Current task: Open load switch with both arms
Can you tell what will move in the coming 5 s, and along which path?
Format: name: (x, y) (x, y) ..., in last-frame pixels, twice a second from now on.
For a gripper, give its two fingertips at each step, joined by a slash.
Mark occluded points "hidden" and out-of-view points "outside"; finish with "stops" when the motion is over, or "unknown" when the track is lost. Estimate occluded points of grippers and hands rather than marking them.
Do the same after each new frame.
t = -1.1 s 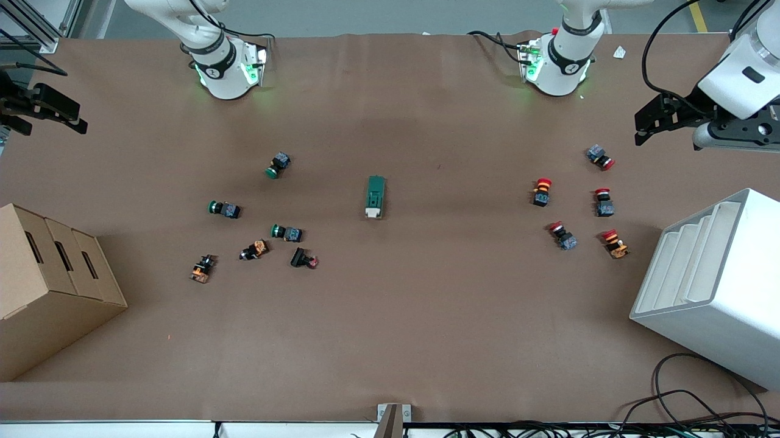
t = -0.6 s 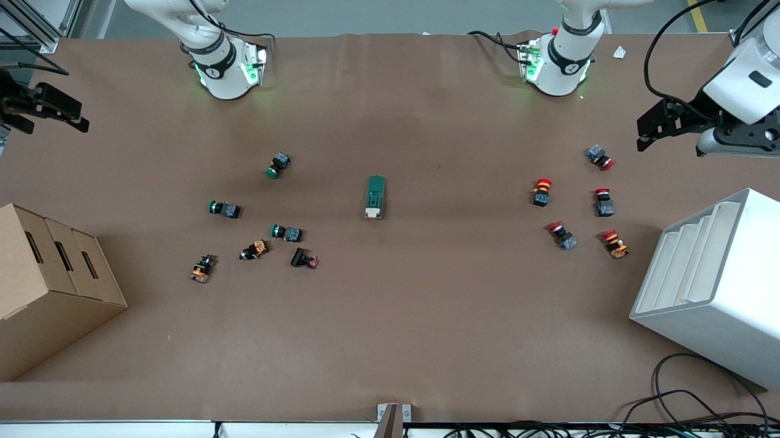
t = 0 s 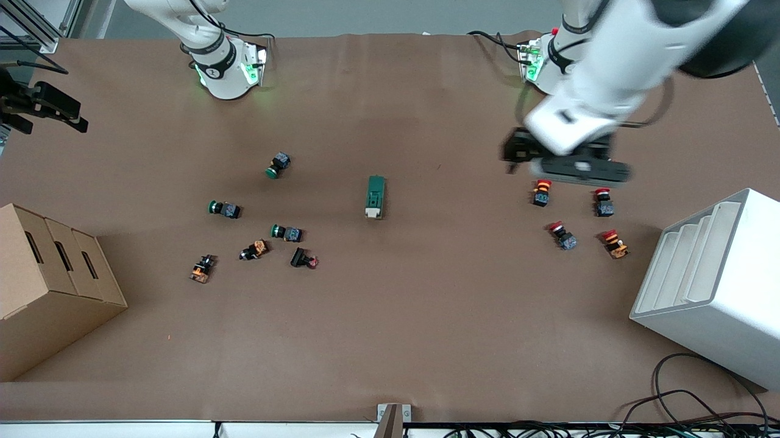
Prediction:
robot's left gripper: (513, 170)/(562, 176) (398, 156)/(440, 155) (363, 143)/(400, 138) (343, 140)/(376, 134) (350, 157)/(381, 153) (357, 170)/(387, 171) (361, 178)/(390, 182) stops
robot's right gripper: (34, 130)/(85, 128) (37, 140)/(88, 138) (67, 197)/(111, 197) (132, 196)/(172, 210) (252, 203)/(275, 232) (317, 213)/(325, 246) (355, 208)/(361, 238) (362, 189)/(368, 219) (370, 174)/(377, 205) (366, 161)/(373, 192) (366, 150)/(375, 180)

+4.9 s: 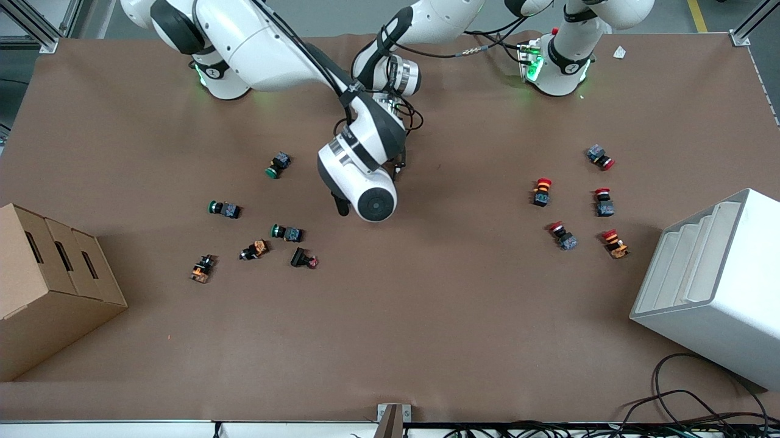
robot's left gripper: (364, 178)/(393, 181) (364, 178)/(393, 181) (364, 178)/(393, 181) (364, 178)/(393, 181) (351, 161)/(382, 157) (347, 152)/(382, 143) (413, 171)/(458, 164) (539, 193)/(592, 190) (599, 160)/(654, 162) (634, 149)/(688, 149) (641, 142)/(696, 143)
robot's right gripper: (365, 152)/(373, 183) (367, 150)/(375, 180) (365, 152)/(374, 182) (318, 183)/(338, 210) (231, 219)/(266, 237) (122, 233)/(165, 238) (82, 231)/(127, 234) (79, 224)/(125, 227) (74, 208)/(119, 211) (71, 183)/(118, 185) (57, 163)/(106, 164)

